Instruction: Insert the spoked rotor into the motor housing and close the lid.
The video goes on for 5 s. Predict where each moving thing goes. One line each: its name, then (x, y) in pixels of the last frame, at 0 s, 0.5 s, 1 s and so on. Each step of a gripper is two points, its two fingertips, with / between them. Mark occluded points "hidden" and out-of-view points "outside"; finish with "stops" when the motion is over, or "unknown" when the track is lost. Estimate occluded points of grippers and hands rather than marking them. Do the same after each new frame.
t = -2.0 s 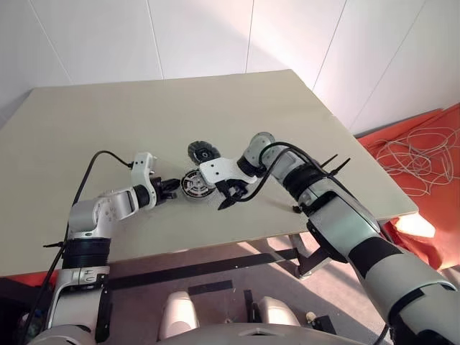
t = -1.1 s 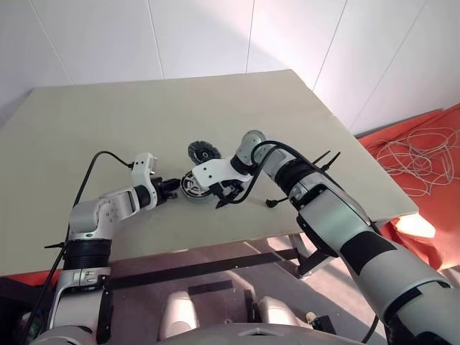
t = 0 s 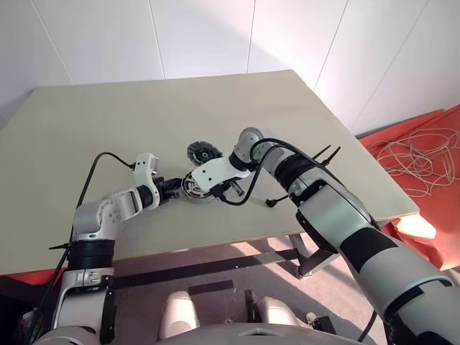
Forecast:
spoked rotor: (198, 183) (205, 183) (213, 183) (213, 184) (203, 184) (197, 184) stops
gray motor housing with hinged lid: (200, 178) (209, 178) (217, 178) (218, 180) (207, 184) (200, 185) stops
left gripper: (183, 181)/(180, 183) (184, 181)/(182, 184) (186, 182)/(183, 184) (188, 182)/(185, 184) (187, 182)/(185, 184) (185, 182)/(182, 184) (183, 181)/(180, 184) (177, 180)/(174, 182) (167, 178)/(165, 180) (176, 179)/(174, 181) (181, 178)/(179, 180)
right gripper: (213, 196)/(207, 188) (216, 194)/(211, 188) (219, 193)/(216, 188) (216, 197)/(214, 192) (202, 198)/(202, 194) (190, 195)/(191, 192) (181, 193)/(183, 191) (186, 164)/(193, 159) (202, 117)/(214, 107) (247, 152)/(255, 147) (237, 172)/(241, 171)

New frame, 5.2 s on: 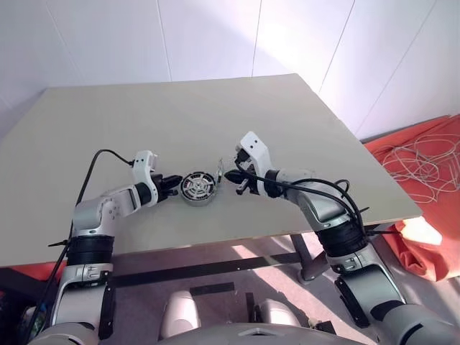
left gripper: (183, 178)/(180, 180) (180, 178)/(178, 180) (175, 176)/(172, 179) (171, 175)/(169, 178) (171, 175)/(169, 177) stops
right gripper: (224, 175)/(227, 174) (211, 171)/(214, 170) (201, 177)/(205, 176) (195, 183)/(199, 181) (196, 182)/(200, 180) (201, 173)/(206, 169) (188, 181)/(200, 160) (183, 185)/(196, 162) (178, 187)/(193, 164) (178, 189)/(192, 167) (182, 191)/(195, 170)

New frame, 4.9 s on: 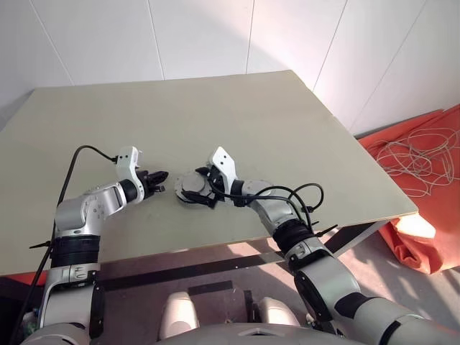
right gripper: (181, 192)/(195, 170) (185, 186)/(195, 170) (188, 182)/(195, 171) (184, 194)/(196, 172) (183, 193)/(196, 170) (184, 194)/(197, 170) (185, 194)/(197, 169) (186, 195)/(197, 171) stops

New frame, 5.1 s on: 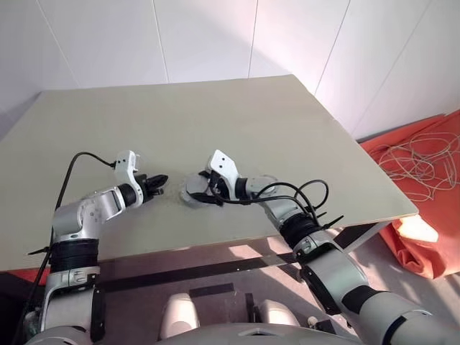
left gripper: (168, 177)/(166, 179) (195, 171)/(192, 174) (199, 175)/(196, 178) (198, 182)/(195, 184) (195, 180)/(192, 183) (195, 181)/(193, 184) (195, 181)/(193, 184) (195, 181)/(192, 184) (193, 181)/(190, 184) (190, 180)/(187, 183) (186, 180)/(183, 183)
right gripper: (189, 194)/(198, 173) (189, 195)/(198, 173) (189, 195)/(198, 173) (190, 195)/(199, 173) (192, 197)/(203, 172) (203, 163)/(218, 151) (223, 164)/(227, 163) (205, 170)/(220, 178) (201, 183)/(216, 190) (190, 181)/(208, 193) (188, 175)/(206, 188)

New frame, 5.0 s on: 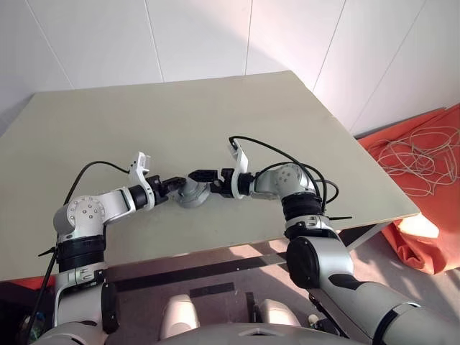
gray motor housing with hinged lid: (191, 190) (190, 190) (190, 190) (188, 184) (190, 162) (185, 135) (184, 136) (184, 138) (185, 140) (179, 153) (179, 154)
left gripper: (186, 180)/(183, 183) (180, 178)/(178, 180) (180, 178)/(178, 180) (164, 144)/(162, 148) (157, 147)/(155, 151) (162, 154)/(161, 158) (168, 155)/(168, 160) (169, 148)/(171, 160) (169, 142)/(175, 160) (176, 134)/(181, 157) (175, 135)/(180, 157)
right gripper: (188, 175)/(206, 188) (195, 179)/(202, 185) (195, 179)/(202, 185) (195, 172)/(201, 180) (199, 153)/(203, 162) (198, 127)/(201, 137) (197, 128)/(200, 138) (197, 130)/(200, 140) (196, 132)/(199, 142) (189, 143)/(193, 153) (189, 144)/(193, 155)

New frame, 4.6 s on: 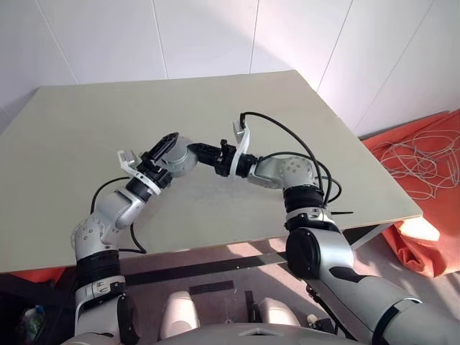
gray motor housing with hinged lid: (178, 156) (179, 154) (177, 151) (173, 153) (153, 159) (122, 170) (120, 176) (121, 177) (122, 176) hidden hidden
left gripper: (178, 133)/(183, 156) (174, 136)/(180, 157) (175, 142)/(175, 155) (171, 144)/(172, 156) (151, 150)/(153, 161) (116, 160)/(121, 172) (113, 160)/(118, 178) (135, 162)/(132, 175) (171, 162)/(155, 166) (183, 173)/(162, 166) (181, 176)/(158, 166)
right gripper: (187, 146)/(191, 156) (189, 144)/(193, 155) (189, 141)/(193, 152) (190, 139)/(198, 152) (205, 134)/(215, 146) (219, 133)/(228, 145) (219, 134)/(228, 146) (220, 140)/(231, 148) (221, 151)/(234, 151) (232, 163)/(244, 154) (237, 166)/(251, 152)

